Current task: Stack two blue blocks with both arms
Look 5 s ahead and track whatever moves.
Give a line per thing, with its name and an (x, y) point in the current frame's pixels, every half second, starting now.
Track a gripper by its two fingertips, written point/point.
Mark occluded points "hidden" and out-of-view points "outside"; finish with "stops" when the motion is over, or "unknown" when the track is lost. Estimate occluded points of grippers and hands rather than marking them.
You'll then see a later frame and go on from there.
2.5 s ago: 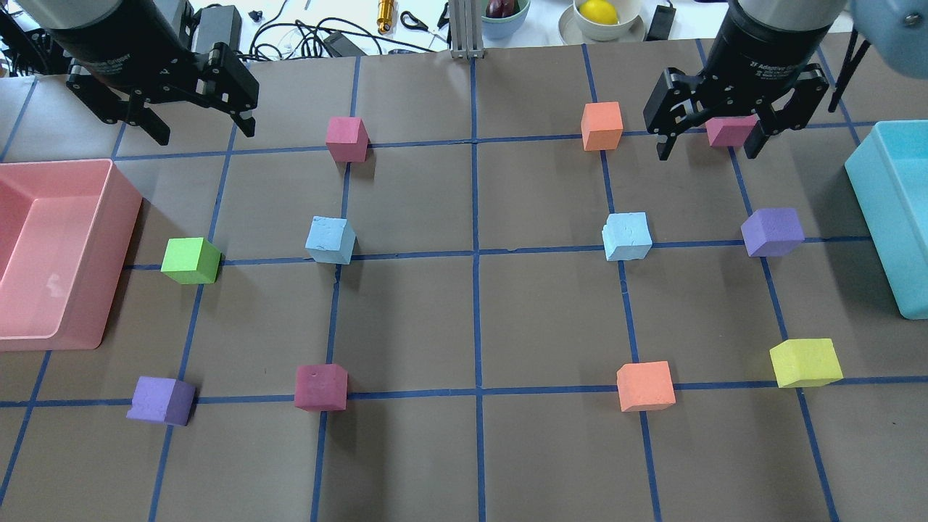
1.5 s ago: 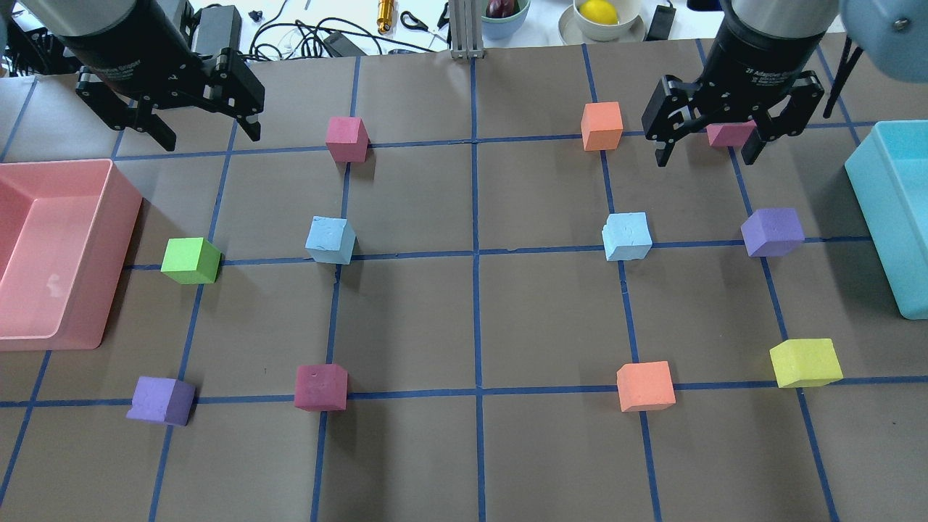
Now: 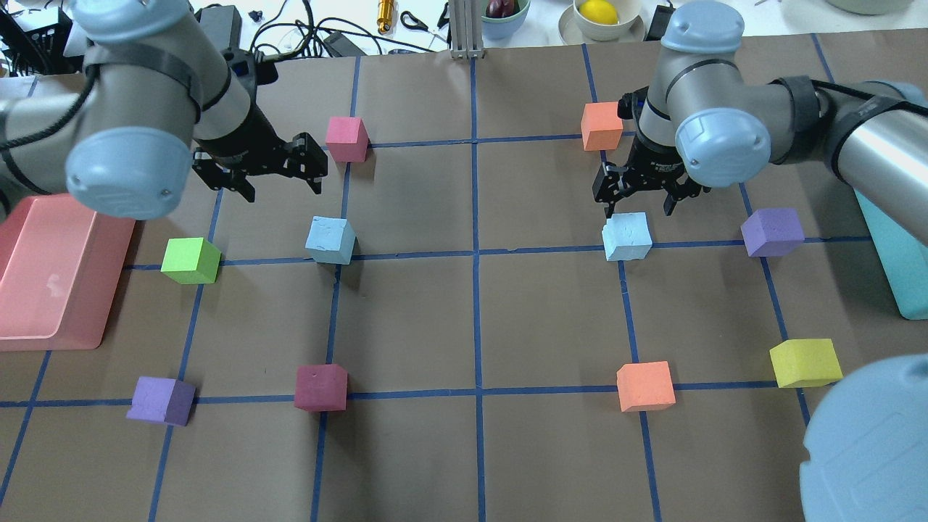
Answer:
light blue block: (331, 239) (331, 239) (331, 239) (331, 239) (331, 240) (332, 240) (331, 227) (328, 214) (325, 192) (323, 173) (338, 163)
light blue block: (626, 236) (626, 236) (621, 214) (611, 178) (565, 157) (507, 145) (487, 152) (481, 152) stops
robot's left gripper: (257, 198)/(318, 189) (287, 222)/(340, 216) (307, 233)/(357, 229) (313, 242)/(361, 239) (315, 244)/(361, 240) (320, 243)/(351, 242) (319, 230)/(347, 231) (315, 204)/(344, 205) (313, 188)/(342, 188) (309, 170)/(339, 170) (319, 169)/(349, 168)
robot's right gripper: (611, 214)/(665, 211) (606, 237)/(658, 234) (613, 240)/(645, 239) (607, 189)/(638, 189) (551, 148)/(580, 150) (496, 148)/(522, 149) (475, 156)/(500, 157) (472, 156)/(496, 157) (468, 162)/(492, 162) (459, 157)/(499, 157) (468, 134)/(518, 134)

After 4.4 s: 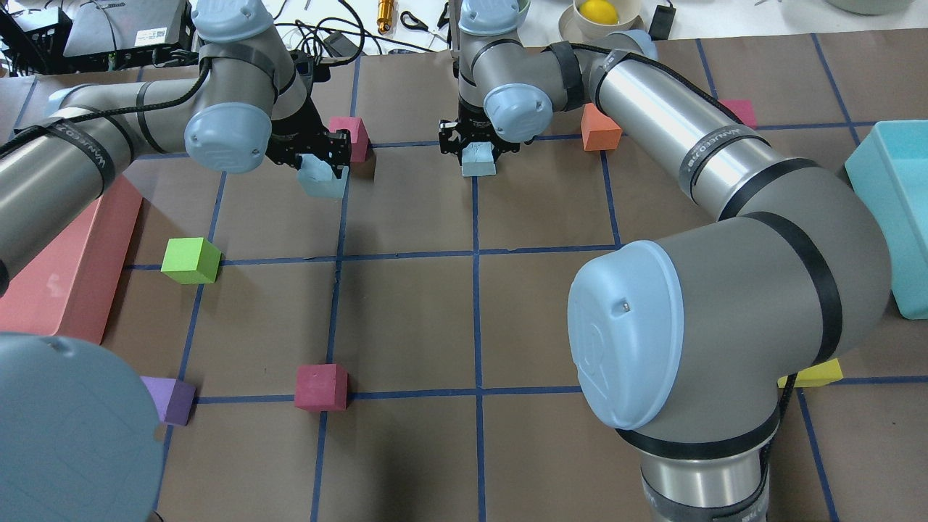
light blue block: (323, 175) (329, 166) (364, 154) (414, 137) (458, 124) (472, 130) stops
robot's left gripper: (309, 173)/(339, 173) (312, 169)/(342, 168) (352, 153)/(382, 151) (408, 127)/(438, 125) (446, 124)/(475, 121) (458, 130)/(487, 128) (461, 138)/(490, 135) (452, 132)/(501, 127) (416, 106)/(471, 101) (302, 84)/(369, 81) (255, 130)/(334, 128)
robot's right gripper: (463, 161)/(495, 161) (459, 140)/(508, 140) (516, 121)/(572, 122) (594, 154)/(657, 151) (625, 206)/(694, 203) (639, 192)/(714, 188) (635, 179)/(708, 176) (649, 173)/(722, 172) (654, 175)/(728, 173) stops

